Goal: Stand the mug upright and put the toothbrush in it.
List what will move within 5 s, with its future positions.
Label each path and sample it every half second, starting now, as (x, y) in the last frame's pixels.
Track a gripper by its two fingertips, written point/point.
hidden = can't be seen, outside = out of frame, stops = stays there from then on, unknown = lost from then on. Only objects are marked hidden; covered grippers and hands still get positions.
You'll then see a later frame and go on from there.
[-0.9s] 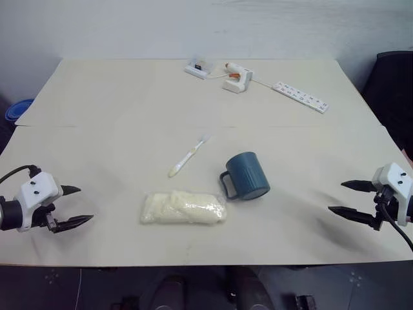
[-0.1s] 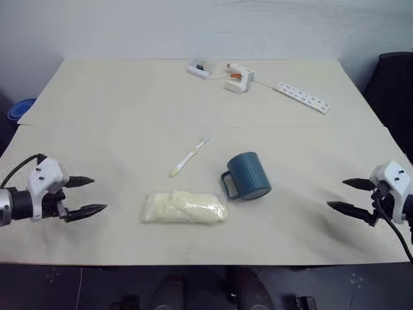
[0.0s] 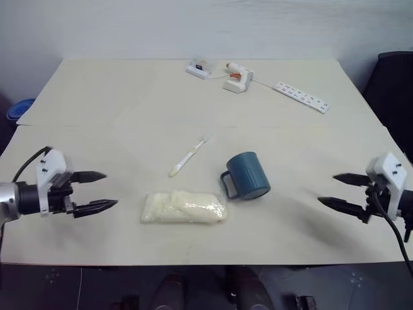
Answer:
cream-colored plastic packet: (184, 208) (182, 209) (179, 209) (179, 207) (181, 172) (229, 118) (299, 156) (344, 182) (349, 185) stops
blue mug: (247, 176) (245, 176) (243, 176) (243, 176) (243, 176) (243, 177) (239, 176) (238, 175) (247, 173) (261, 165) (260, 164)
white and yellow toothbrush: (190, 155) (187, 155) (185, 156) (185, 156) (185, 156) (186, 155) (182, 156) (180, 156) (185, 156) stops
left gripper: (107, 176)/(118, 201) (127, 179)/(133, 208) (146, 181)/(148, 215) (136, 173)/(140, 208) (146, 164)/(149, 198) (165, 150)/(168, 184) (180, 145)/(182, 179) (178, 142)/(181, 176) (167, 149)/(172, 181) (168, 148)/(173, 180) (169, 146)/(174, 179)
right gripper: (332, 176)/(318, 198) (269, 177)/(257, 201) (206, 178)/(197, 203) (191, 192)/(187, 217) (188, 174)/(185, 186) (241, 120)/(233, 125) (311, 130)/(294, 136) (302, 120)/(276, 138) (224, 180)/(216, 191) (237, 184)/(233, 190) (240, 183)/(237, 189)

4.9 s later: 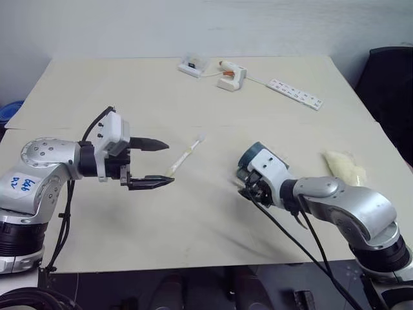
cream-colored plastic packet: (349, 185) (349, 185) (349, 185) (349, 185) (349, 185) (351, 189) (354, 192) (354, 192) stops
blue mug: (261, 165) (252, 160) (242, 156) (230, 154) (221, 152) (226, 153) (231, 153) (232, 153) stops
white and yellow toothbrush: (185, 156) (185, 156) (185, 156) (185, 156) (185, 156) (189, 155) (193, 154) (195, 153) (190, 142) (213, 100) (246, 95)
left gripper: (170, 147)/(174, 180) (167, 145)/(173, 177) (165, 143)/(172, 175) (162, 142)/(170, 174) (158, 142)/(167, 173) (170, 139)/(181, 164) (182, 136)/(195, 154) (196, 140)/(206, 151) (197, 135)/(201, 139) (219, 91)/(223, 92) (252, 78)/(261, 82)
right gripper: (241, 185)/(238, 191) (235, 174)/(232, 178) (227, 169)/(220, 176) (219, 168)/(206, 180) (214, 170)/(197, 189) (250, 166)/(234, 190) (286, 163)/(270, 192) (292, 165)/(275, 194) (290, 163)/(273, 193) (289, 157)/(273, 188) (294, 153)/(276, 183)

